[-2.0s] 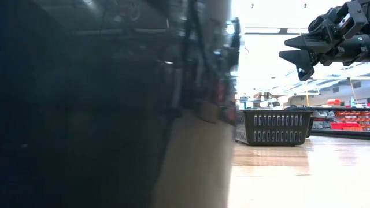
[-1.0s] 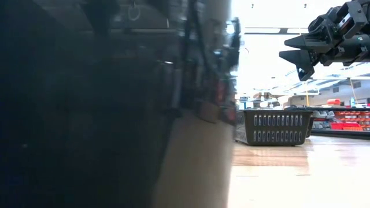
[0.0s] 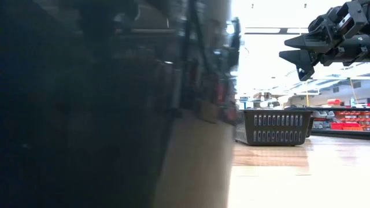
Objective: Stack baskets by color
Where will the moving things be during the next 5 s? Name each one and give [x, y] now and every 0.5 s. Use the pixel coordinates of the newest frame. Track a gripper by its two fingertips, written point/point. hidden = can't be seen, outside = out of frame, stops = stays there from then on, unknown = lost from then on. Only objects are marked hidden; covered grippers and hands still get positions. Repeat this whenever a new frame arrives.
robot's left gripper: [109, 63]/[109, 63] [114, 63]/[114, 63] [115, 62]/[112, 62] [135, 54]/[133, 55] [164, 65]/[161, 68] [178, 78]/[179, 78] [171, 91]/[172, 94] [172, 100]/[169, 105] [168, 105]/[165, 108] [169, 107]/[167, 109] [168, 109]/[167, 110]

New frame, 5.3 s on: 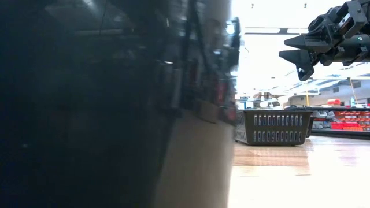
robot's left gripper: [169, 109]/[167, 110] [169, 109]/[169, 109] [179, 100]/[179, 100] [191, 59]/[192, 58] [173, 22]/[173, 21] [142, 1]/[143, 1] [143, 16]/[143, 16] [117, 29]/[118, 29] [133, 35]/[134, 35] [135, 37]/[135, 37] [126, 45]/[127, 45]

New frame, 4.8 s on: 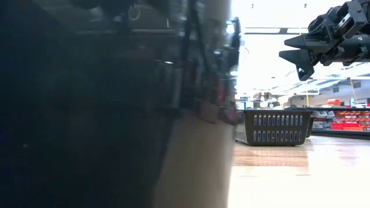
robot's left gripper: [132, 40]/[132, 40] [122, 44]/[123, 44] [117, 42]/[120, 41] [126, 45]/[135, 41] [181, 43]/[189, 39] [177, 42]/[178, 39] [142, 35]/[142, 35] [133, 25]/[133, 24] [124, 23]/[124, 23] [103, 24]/[103, 24] [96, 12]/[96, 12]
robot's right gripper: [283, 44]/[277, 54] [283, 44]/[277, 54] [283, 44]/[277, 54] [283, 44]/[277, 54] [283, 44]/[277, 54] [283, 44]/[277, 54] [283, 44]/[277, 54] [283, 44]/[277, 54] [283, 44]/[277, 54] [283, 44]/[277, 54] [284, 27]/[277, 39]

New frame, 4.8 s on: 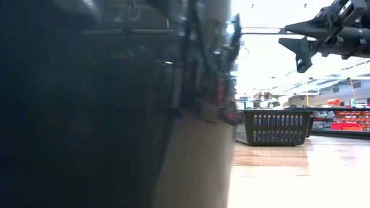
black slotted plastic basket: [273, 127] [273, 127] [273, 127] [273, 127] [273, 127] [273, 127] [273, 127] [273, 127] [273, 127] [271, 121] [263, 91]
robot's left gripper: [100, 21]/[100, 21] [93, 13]/[93, 13] [88, 14]/[88, 14] [91, 20]/[90, 19] stops
robot's right gripper: [284, 30]/[277, 41] [283, 36]/[277, 47] [292, 49]/[284, 62] [271, 75]/[267, 83] [252, 93]/[249, 99] [250, 95]/[245, 98] [253, 83]/[245, 88] [270, 101]/[256, 104] [272, 119]/[262, 118] [274, 135]/[272, 134] [249, 97]/[248, 97]

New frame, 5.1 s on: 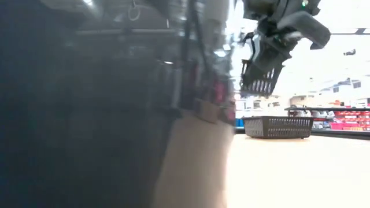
black slotted plastic basket: [261, 78] [277, 79] [272, 105] [270, 106] [271, 107] [279, 110] [288, 110] [295, 108] [295, 108] [294, 107] [297, 101]
black slotted plastic basket: [278, 127] [278, 127] [278, 127] [278, 125] [280, 124] [284, 126] [292, 127] [298, 127] stops
robot's right gripper: [246, 84]/[246, 84] [265, 84]/[265, 84] [255, 109]/[256, 109] [251, 118]/[252, 118] [259, 116]/[260, 115] [276, 115]/[277, 114] [307, 113]/[306, 111] [319, 109]/[316, 107] [328, 107]/[321, 103] [309, 107]/[304, 105] [316, 101]/[314, 100]

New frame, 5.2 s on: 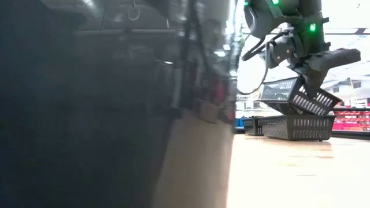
black slotted plastic basket: [299, 99] [305, 99] [306, 98] [313, 97] [314, 98] [317, 102] [327, 109] [325, 120] [321, 120] [309, 122] [290, 124]
black slotted plastic basket: [298, 127] [299, 127] [299, 127] [304, 127] [306, 127] [312, 127] [325, 128] [325, 128] [322, 125] [310, 124] [290, 126]
robot's right gripper: [315, 95]/[314, 95] [316, 94]/[316, 94] [320, 92]/[319, 92] [323, 93]/[323, 93] [326, 92]/[326, 92] [329, 98]/[328, 98] [340, 101]/[339, 101] [341, 102]/[336, 102] [320, 110]/[314, 109] [293, 125]/[290, 124] [280, 123]/[279, 123]

